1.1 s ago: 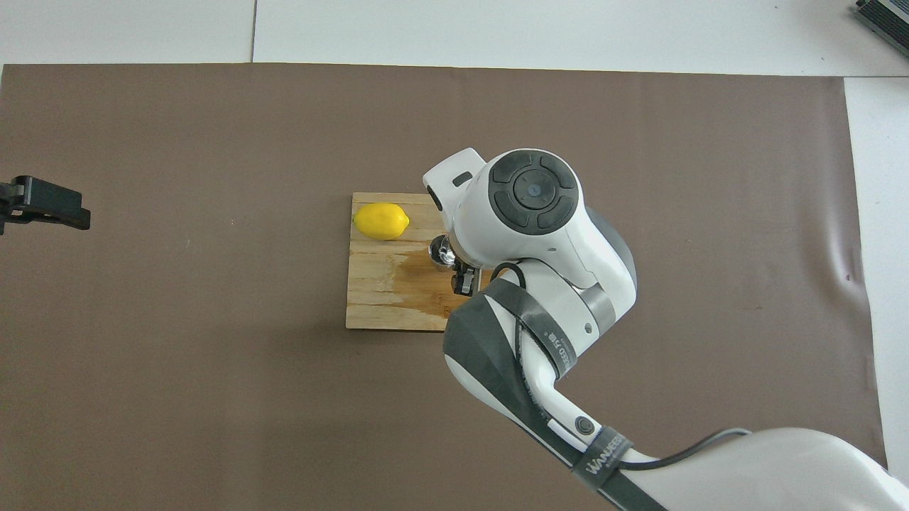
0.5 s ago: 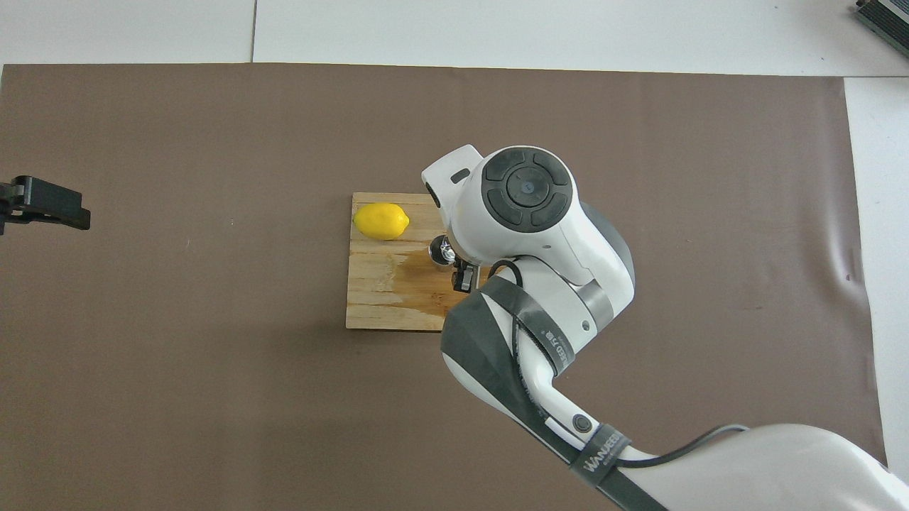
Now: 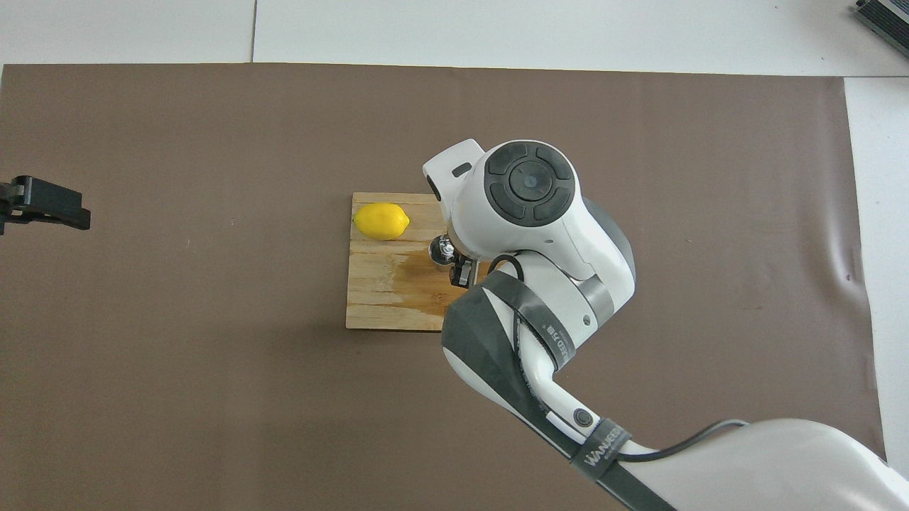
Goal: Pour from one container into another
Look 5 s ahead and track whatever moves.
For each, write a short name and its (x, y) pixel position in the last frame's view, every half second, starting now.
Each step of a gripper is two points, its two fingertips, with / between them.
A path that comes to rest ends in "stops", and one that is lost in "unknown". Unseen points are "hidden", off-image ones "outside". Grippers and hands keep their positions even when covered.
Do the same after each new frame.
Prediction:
small clear glass: (446, 250) (448, 241) (489, 207) (588, 185) (623, 168) (666, 176) (708, 220) (723, 247) (733, 262) stops
robot's right gripper: (466, 227)/(459, 257) (458, 221)/(450, 252) (496, 194)/(490, 228) (592, 173)/(588, 206) (626, 154)/(622, 187) (662, 163)/(660, 194) (701, 205)/(702, 234) (714, 232)/(717, 259) (726, 248)/(729, 274) stops

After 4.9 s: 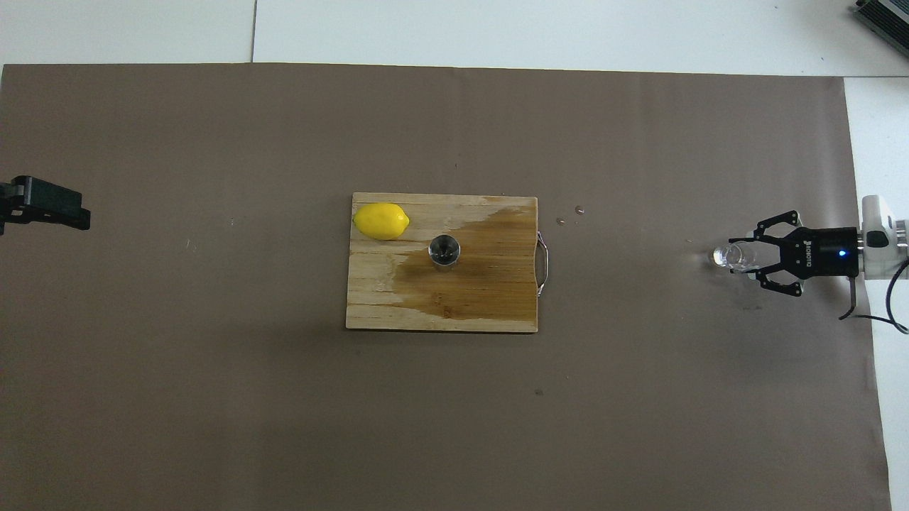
robot's left gripper: (79, 219)/outside (79, 219)/outside (79, 219)/outside (79, 219)/outside (79, 219)/outside (79, 219)/outside (78, 219)/outside (79, 219)/outside (91, 227)/(10, 233) (102, 230)/(23, 235) (90, 234)/(9, 239)
robot's right gripper: (729, 241)/(730, 267) (734, 222)/(735, 272) (749, 194)/(746, 247) (764, 156)/(757, 208) (790, 137)/(755, 174) (808, 158)/(741, 170) (882, 183)/(803, 171) outside/(875, 215) outside/(865, 236) (891, 242)/(809, 235) outside/(828, 239)

